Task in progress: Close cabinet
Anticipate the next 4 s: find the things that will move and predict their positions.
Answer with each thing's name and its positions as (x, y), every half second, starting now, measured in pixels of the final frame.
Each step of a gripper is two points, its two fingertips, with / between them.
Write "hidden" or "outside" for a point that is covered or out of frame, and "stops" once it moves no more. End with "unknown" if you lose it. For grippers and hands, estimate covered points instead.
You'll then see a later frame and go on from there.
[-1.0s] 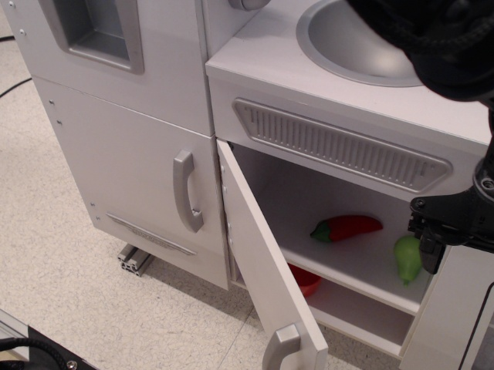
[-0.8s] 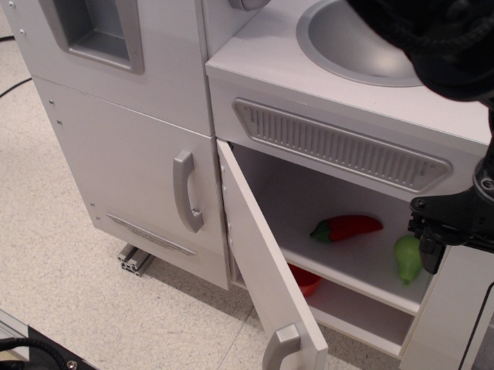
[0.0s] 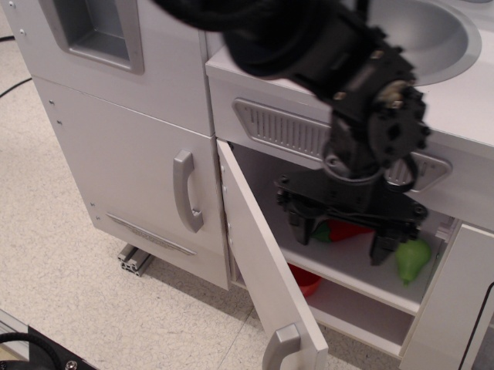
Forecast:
white cabinet door: (269, 284) (269, 284) (269, 284) (291, 273) (320, 248) (320, 247) (320, 247) (331, 235) (333, 230)
black robot gripper: (303, 244)/(375, 264) (260, 242)/(332, 251) (254, 271)/(323, 274) (287, 274)/(354, 273) (356, 261)/(428, 257) (322, 282)/(393, 289) (289, 308)/(353, 322) (311, 290)/(373, 296) (319, 286)/(378, 291)

